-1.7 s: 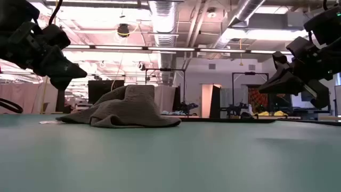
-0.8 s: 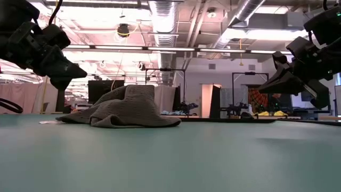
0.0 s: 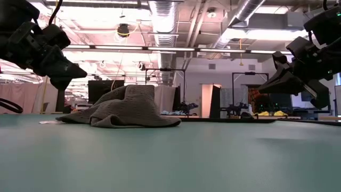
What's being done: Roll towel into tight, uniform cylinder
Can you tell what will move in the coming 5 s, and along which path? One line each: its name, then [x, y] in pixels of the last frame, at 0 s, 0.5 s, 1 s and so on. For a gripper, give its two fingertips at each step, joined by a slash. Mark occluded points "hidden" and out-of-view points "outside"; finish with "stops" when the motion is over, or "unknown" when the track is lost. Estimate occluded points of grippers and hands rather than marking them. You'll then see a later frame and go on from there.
robot's left gripper: [86, 74]/[86, 74] [86, 74]/[86, 74] [89, 73]/[89, 73] [94, 40]/[94, 40] [115, 42]/[115, 42] [133, 29]/[133, 29] [136, 37]/[136, 37] [137, 42]/[137, 42] [137, 50]/[137, 50] [139, 33]/[139, 33] outside
robot's right gripper: [258, 96]/[258, 95] [258, 96]/[258, 95] [254, 84]/[253, 83] [250, 56]/[250, 55] [249, 59]/[249, 57] [264, 1]/[264, 2] [233, 24]/[232, 25] [179, 93]/[180, 92] [158, 122]/[159, 118] [172, 40]/[172, 40] outside

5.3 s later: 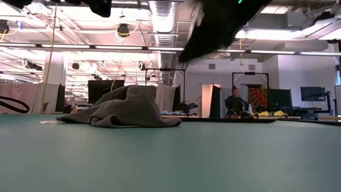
grey knitted towel: [127, 109] [126, 109] [136, 103] [175, 65] [225, 101] [220, 110] [220, 110] [220, 110] [217, 107] [196, 90] [183, 85]
robot's left gripper: outside [123, 49]/[123, 49] [115, 67]/[116, 67] outside outside [142, 73]/[138, 69] [154, 98]/[144, 100] [161, 119]/[155, 117] [158, 147]/[157, 149] outside outside
robot's right gripper: [174, 66]/[177, 67] [143, 120]/[150, 119] [155, 80]/[155, 80] outside [239, 41]/[243, 48] [270, 33]/[270, 44] [291, 9]/[289, 24] [302, 12]/[299, 26] [298, 41]/[296, 49] [305, 37]/[301, 45] [244, 14]/[247, 23]

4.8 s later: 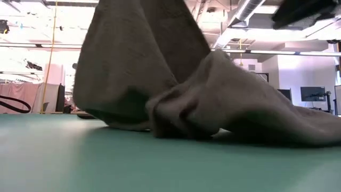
grey knitted towel: [184, 83] [180, 89] [176, 95] [175, 95] [178, 91] [174, 62] [182, 56] [180, 81] [171, 93] [165, 95] [160, 97]
robot's left gripper: outside outside outside outside outside outside outside outside [108, 41]/[108, 41] [106, 13]/[106, 13] [103, 23]/[103, 23]
robot's right gripper: [267, 20]/[268, 28] [234, 69]/[241, 68] [236, 109]/[250, 114] [235, 110]/[251, 115] [238, 113]/[239, 113] outside outside [275, 28]/[275, 28] [245, 75]/[244, 76] [254, 53]/[253, 62] outside/[335, 67]

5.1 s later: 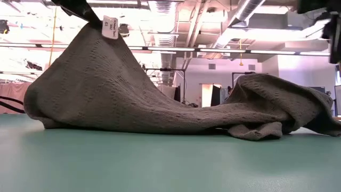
grey knitted towel: [160, 97] [160, 97] [160, 97] [155, 89] [170, 67] [176, 44] [172, 57] [177, 67] [163, 65] [155, 136] [155, 136]
robot's left gripper: [104, 22]/[104, 22] [105, 20]/[105, 20] [105, 20]/[105, 20] [110, 10]/[110, 10] outside outside outside outside outside outside outside
robot's right gripper: outside outside [340, 135]/outside [328, 109]/[328, 109] outside outside outside outside outside outside outside

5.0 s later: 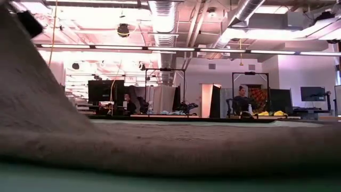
grey knitted towel: [155, 136] [172, 112] [178, 114] [176, 112] [174, 118] [173, 126] [173, 129] [173, 129] [171, 128] [170, 127] [208, 138]
robot's left gripper: outside [45, 62]/[45, 62] [33, 77]/[33, 77] [41, 76]/[41, 76] [41, 78]/[42, 78] [46, 64]/[47, 61] [49, 89]/[49, 87] [43, 120]/[43, 120] [77, 105]/[77, 105] [68, 108]/[68, 108] [91, 116]/[91, 116]
robot's right gripper: outside outside outside outside outside [326, 81]/[332, 81] [274, 74]/[277, 77] [321, 121]/[321, 121] outside [337, 145]/[337, 145] outside

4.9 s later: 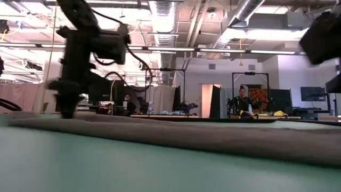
grey knitted towel: [202, 136] [229, 147] [229, 147] [229, 147] [229, 147] [229, 147] [229, 147] [237, 148] [244, 150] stops
robot's left gripper: [72, 126]/[72, 126] [116, 76]/[116, 76] [75, 111]/[75, 111] [87, 112]/[87, 112] [91, 112]/[91, 112] [91, 112]/[91, 112] [93, 111]/[93, 111] [99, 128]/[99, 128] [133, 124]/[133, 124] [160, 67]/[160, 67] [179, 96]/[179, 96]
robot's right gripper: outside [210, 70]/[210, 70] [153, 104]/[154, 104] [139, 113]/[142, 114] [136, 123]/[140, 124] [137, 120]/[137, 120] [145, 123]/[149, 124] [181, 111]/[183, 111] [270, 106]/[263, 110] [261, 101]/[252, 103] [262, 125]/[256, 126]

